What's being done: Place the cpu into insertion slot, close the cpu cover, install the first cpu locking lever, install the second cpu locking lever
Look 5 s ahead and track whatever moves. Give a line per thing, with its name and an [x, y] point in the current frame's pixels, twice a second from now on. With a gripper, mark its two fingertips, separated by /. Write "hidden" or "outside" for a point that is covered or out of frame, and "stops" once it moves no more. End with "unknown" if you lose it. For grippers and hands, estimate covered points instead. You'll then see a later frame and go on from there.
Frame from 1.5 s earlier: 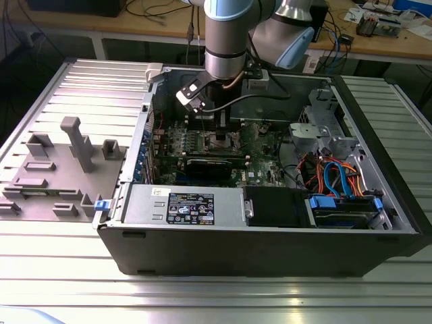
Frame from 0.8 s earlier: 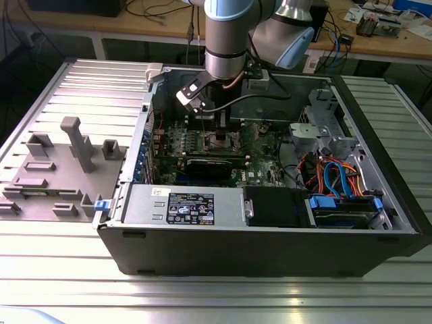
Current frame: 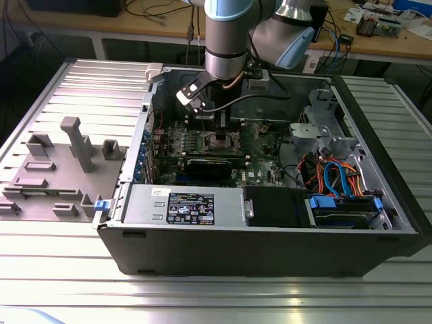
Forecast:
gripper: [220, 139]/[220, 139] [221, 139]/[221, 139] [222, 139]/[222, 139] [222, 139]/[222, 139] [223, 137]/[223, 137] [224, 132]/[224, 131] stops

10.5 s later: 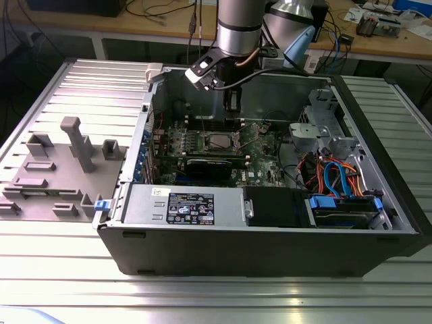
gripper: [228, 126]/[228, 125] [229, 126]/[229, 125] [230, 126]/[230, 125] [230, 126]/[230, 125] [232, 126]/[232, 126] [234, 126]/[234, 126] stops

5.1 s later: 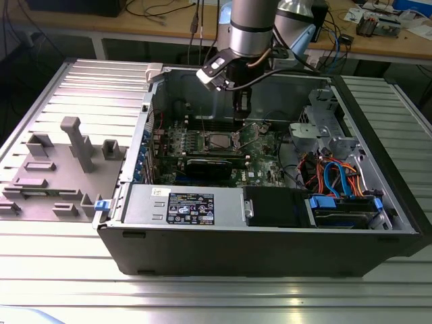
gripper: [238, 126]/[238, 126] [238, 126]/[238, 126] [239, 126]/[239, 126] [239, 126]/[239, 126] [239, 126]/[239, 126] [239, 126]/[239, 126] [245, 127]/[245, 127] [251, 128]/[251, 128] [257, 128]/[257, 128] [265, 128]/[265, 128] [264, 133]/[264, 132]

